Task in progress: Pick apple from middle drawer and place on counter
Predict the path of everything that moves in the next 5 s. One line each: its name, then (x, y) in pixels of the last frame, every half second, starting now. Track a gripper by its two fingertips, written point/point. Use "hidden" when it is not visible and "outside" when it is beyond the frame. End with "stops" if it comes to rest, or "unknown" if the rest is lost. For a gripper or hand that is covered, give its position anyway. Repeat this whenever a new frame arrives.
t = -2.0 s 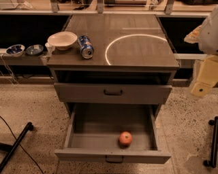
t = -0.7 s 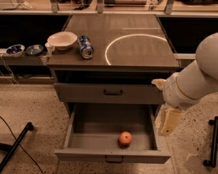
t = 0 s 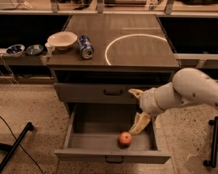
red apple: (125, 139) (125, 139) (125, 139) (125, 139) (125, 139) (125, 139) (125, 139) (125, 137) (125, 134) (125, 134) (127, 131)
robot gripper: (129, 90)/(130, 133) (123, 96)/(126, 137) (123, 101)/(125, 140) (126, 104)/(127, 141) (127, 109)/(127, 142) (127, 114)/(126, 143) (126, 118)/(125, 144) (125, 122)/(125, 144) (124, 126)/(124, 141) (124, 126)/(124, 141) (126, 122)/(126, 138)

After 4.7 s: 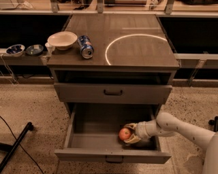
red apple: (125, 134) (127, 129) (130, 124) (134, 115) (143, 98) (149, 82) (151, 67) (153, 58) (152, 53) (152, 47) (153, 47)
robot gripper: (124, 126)/(124, 141) (126, 120)/(127, 137) (129, 114)/(129, 133) (133, 104)/(134, 124) (140, 86)/(143, 108) (146, 70)/(149, 91) (150, 57)/(150, 74) (152, 48)/(150, 63) (151, 45)/(148, 58) (150, 40)/(146, 51) (151, 41)/(147, 50)

